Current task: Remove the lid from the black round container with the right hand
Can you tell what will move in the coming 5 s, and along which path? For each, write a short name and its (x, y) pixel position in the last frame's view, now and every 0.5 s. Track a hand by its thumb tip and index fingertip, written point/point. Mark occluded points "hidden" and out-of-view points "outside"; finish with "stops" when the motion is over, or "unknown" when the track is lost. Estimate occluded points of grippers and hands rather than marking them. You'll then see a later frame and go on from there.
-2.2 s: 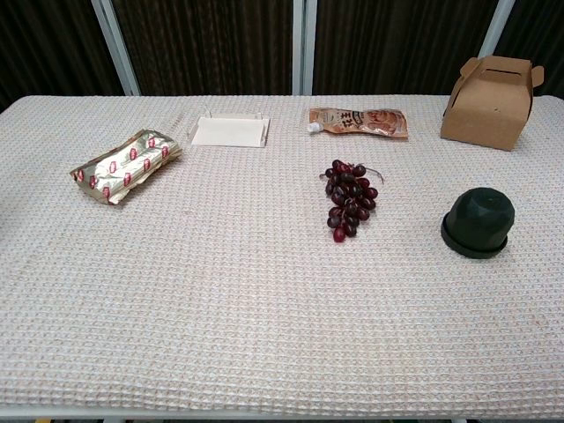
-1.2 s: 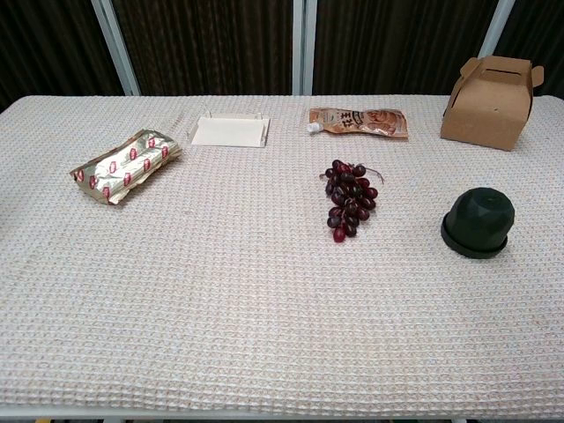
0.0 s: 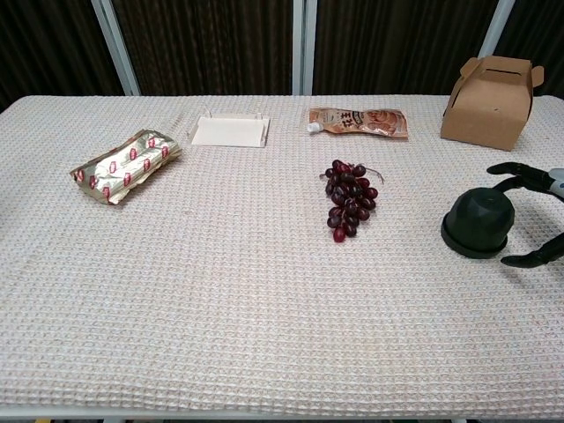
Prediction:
black dome-shaped dice cup lid: (479, 219) (479, 219) (479, 219) (479, 219) (478, 216) (490, 205) (532, 103) (557, 57) (557, 86) hidden (518, 130)
black round dice tray base: (474, 234) (474, 234) (474, 234) (474, 234) (473, 231) (483, 219) (527, 116) (552, 69) (551, 96) hidden (509, 143)
right robot hand: (502, 260)/(487, 170) (486, 261)/(473, 173) (479, 261)/(466, 175) (478, 258)/(466, 175) (476, 255)/(464, 183) (486, 243)/(482, 177) outside outside outside outside (500, 179)/(498, 108)

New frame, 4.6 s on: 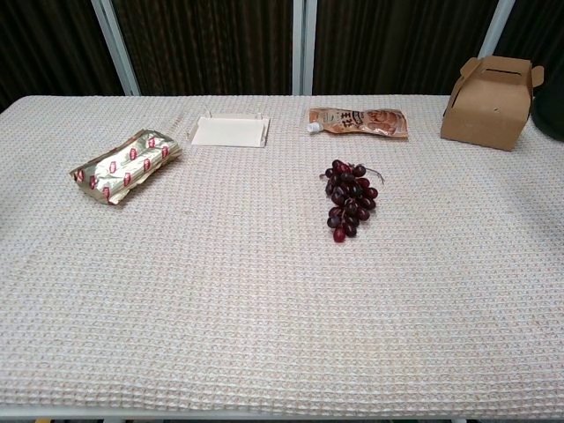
black dome-shaped dice cup lid: (561, 101) (507, 137) (461, 155) (450, 158) (414, 180) (466, 189) (485, 200) (488, 211) (487, 212) (497, 186) (553, 171)
black round dice tray base: (560, 111) (496, 152) (454, 171) (445, 173) (410, 196) (462, 203) (480, 214) (482, 225) stops
right robot hand: outside (500, 179)/(498, 108) (459, 197)/(451, 125) (452, 197)/(441, 125) (417, 220)/(405, 148) (468, 227)/(459, 160) (485, 237)/(477, 171) (491, 242)/(477, 160) (491, 236)/(475, 167) (500, 209)/(488, 152) outside

